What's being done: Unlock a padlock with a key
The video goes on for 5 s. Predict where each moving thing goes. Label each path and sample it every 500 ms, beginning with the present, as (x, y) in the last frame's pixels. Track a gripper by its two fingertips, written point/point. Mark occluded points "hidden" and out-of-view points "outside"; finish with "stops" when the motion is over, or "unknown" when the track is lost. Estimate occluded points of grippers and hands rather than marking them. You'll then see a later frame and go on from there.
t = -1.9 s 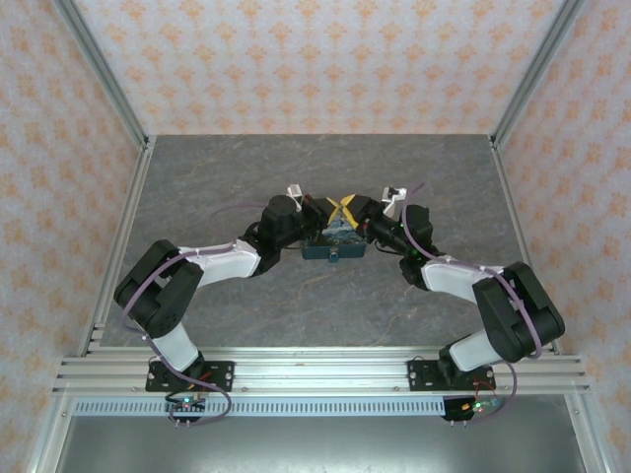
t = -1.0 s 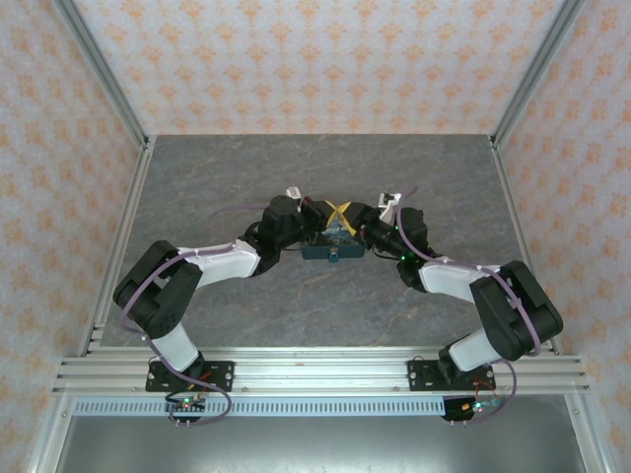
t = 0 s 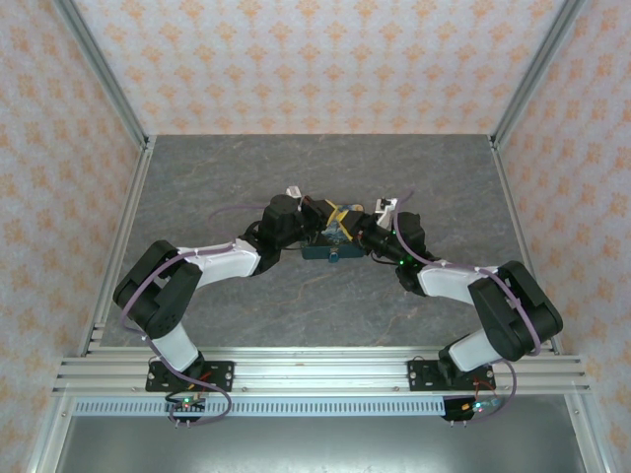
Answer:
small silver key: (337, 213) (336, 212) (334, 213) (334, 213) (335, 212) (335, 213) (338, 214) (345, 218) (356, 218) (350, 222) (347, 223)
robot's left gripper: (340, 207)/(340, 207) (340, 206)/(340, 206) (337, 207)/(337, 207) (336, 210)/(337, 208) (338, 209)/(338, 207) (338, 208)/(338, 208) (338, 208)/(338, 208) (326, 217)/(337, 198) (308, 248)/(332, 241) (320, 269)/(337, 269) (328, 257)/(343, 259)
robot's right gripper: (333, 221)/(335, 224) (334, 221)/(335, 222) (335, 219)/(335, 219) (335, 219)/(335, 219) (334, 219)/(334, 219) (335, 219)/(335, 219) (335, 219)/(335, 219) (342, 222)/(342, 222) (355, 221)/(355, 221) (351, 226)/(351, 226) (347, 224)/(347, 224)

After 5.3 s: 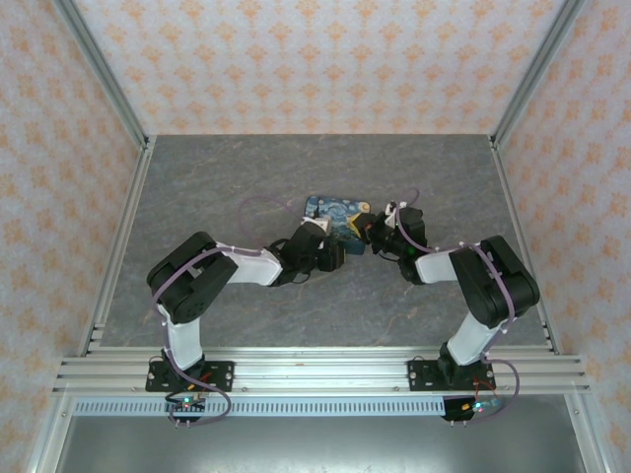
small silver key: (346, 218) (346, 218) (346, 217) (346, 217) (346, 216) (346, 216) (346, 216) (346, 216) (346, 216) (349, 216) (351, 238)
robot's left gripper: (334, 252)/(347, 254) (342, 248)/(354, 250) (346, 248)/(356, 246) (345, 247)/(354, 244) (345, 249)/(352, 245) (348, 248)/(354, 244) (345, 245)/(350, 242) (345, 244)/(346, 243) (344, 245)/(347, 243) (345, 245)/(346, 244) (338, 242)/(339, 241)
robot's right gripper: (346, 222)/(346, 222) (346, 221)/(346, 221) (346, 220)/(346, 220) (346, 220)/(346, 220) (346, 219)/(346, 219) (346, 219)/(346, 219) (346, 219)/(346, 219) (346, 219)/(346, 219) (346, 219)/(346, 219) (347, 219)/(347, 219) (356, 245)/(356, 245)

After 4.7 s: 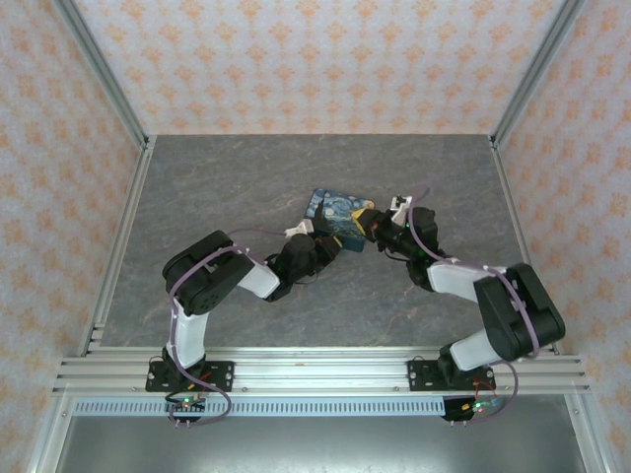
small silver key: (351, 216) (351, 253) (348, 263) (348, 257) (349, 251) (349, 247) (348, 246) (348, 246) stops
robot's right gripper: (350, 218)/(350, 218) (353, 259)/(353, 259) (349, 268)/(349, 268) (349, 264)/(349, 264) (350, 256)/(350, 256) (350, 252)/(350, 252) (349, 250)/(349, 250) (348, 248)/(348, 248) (348, 249)/(348, 249) (348, 246)/(348, 246) (348, 243)/(348, 243)

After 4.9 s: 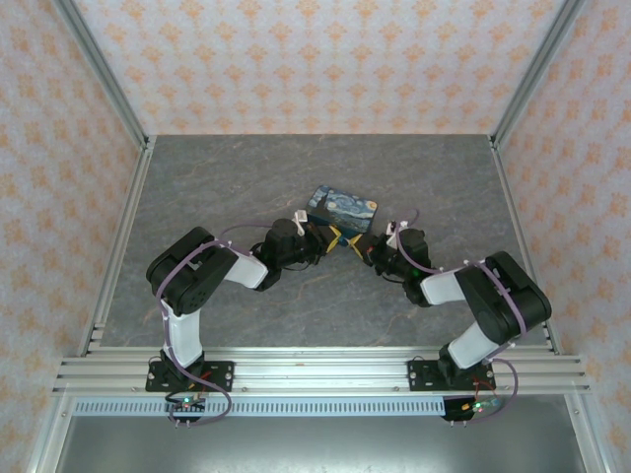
robot's right gripper: (348, 244)/(348, 244) (347, 239)/(347, 239) (345, 237)/(345, 237) (345, 237)/(345, 237) (345, 235)/(345, 235) (338, 232)/(338, 232) (335, 232)/(340, 240) (341, 244)/(352, 250) (340, 264)/(352, 258) (345, 265)/(355, 258) (346, 260)/(354, 253)

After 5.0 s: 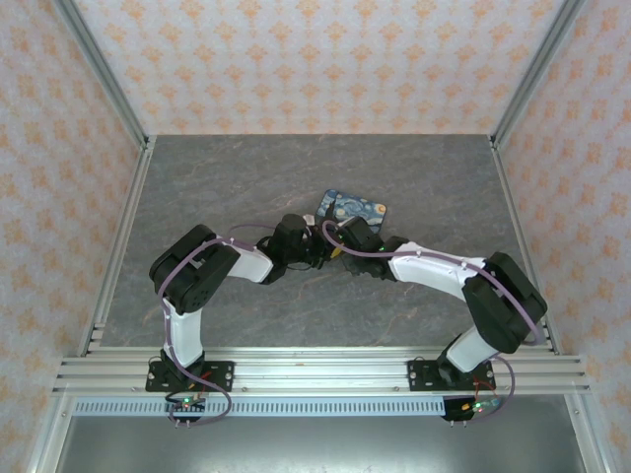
small blue padlock: hidden hidden hidden (343, 247) (343, 244) (345, 240) (346, 238) (346, 237) (347, 237) (349, 237) (352, 236)
robot's left gripper: (349, 244)/(350, 243) (349, 242)/(349, 241) (348, 243)/(349, 241) (337, 259)/(347, 246) (322, 265)/(339, 249) (316, 230)/(337, 216) (301, 211)/(327, 204) (301, 217)/(327, 210) (300, 216)/(327, 211) (302, 215)/(330, 214) (303, 215)/(331, 215)
robot's right gripper: (346, 260)/(354, 253) (345, 251)/(347, 249) (337, 255)/(350, 246) (337, 267)/(352, 264) (344, 234)/(359, 236) (349, 244)/(362, 245) (343, 243)/(354, 243) (341, 242)/(348, 242) (343, 243)/(343, 243) stops

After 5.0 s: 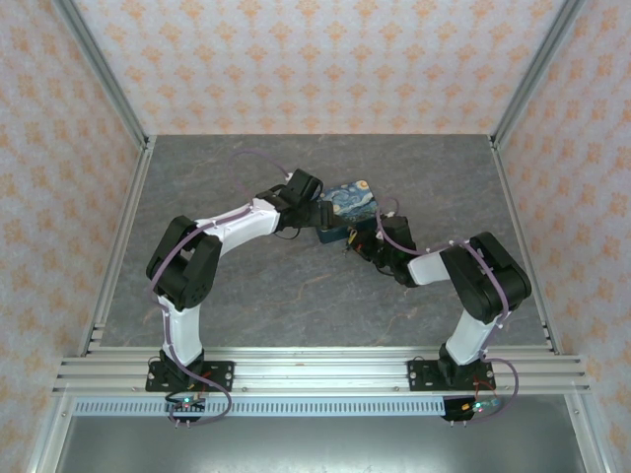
Starry Night tin box: (346, 211) (347, 209) (347, 207) (347, 203) (348, 201) (340, 204) (331, 209) (321, 213) stops
small blue padlock: (352, 236) (355, 232) (358, 225) (363, 217) (372, 205) (385, 212) (400, 225) (415, 237) stops
small silver key: (347, 249) (350, 246) (353, 239) (359, 230) (368, 214) (381, 221) (396, 234) (410, 246) stops
robot's left gripper: (303, 215)/(331, 215) (307, 215)/(332, 215) (310, 215)/(333, 214) (313, 214)/(334, 214) (316, 213)/(336, 213) (315, 213)/(337, 213) (299, 223)/(328, 223) (249, 197)/(284, 195) (184, 216)/(221, 210) (190, 224)/(224, 221) (189, 218)/(224, 215)
robot's right gripper: (347, 242)/(347, 242) (351, 238)/(351, 238) (355, 229)/(355, 229) (361, 221)/(361, 221) (369, 205)/(369, 205) (382, 224)/(382, 224) (408, 213)/(426, 234) (432, 199)/(460, 219) (448, 217)/(483, 229) (423, 220)/(456, 223) (422, 215)/(455, 217)

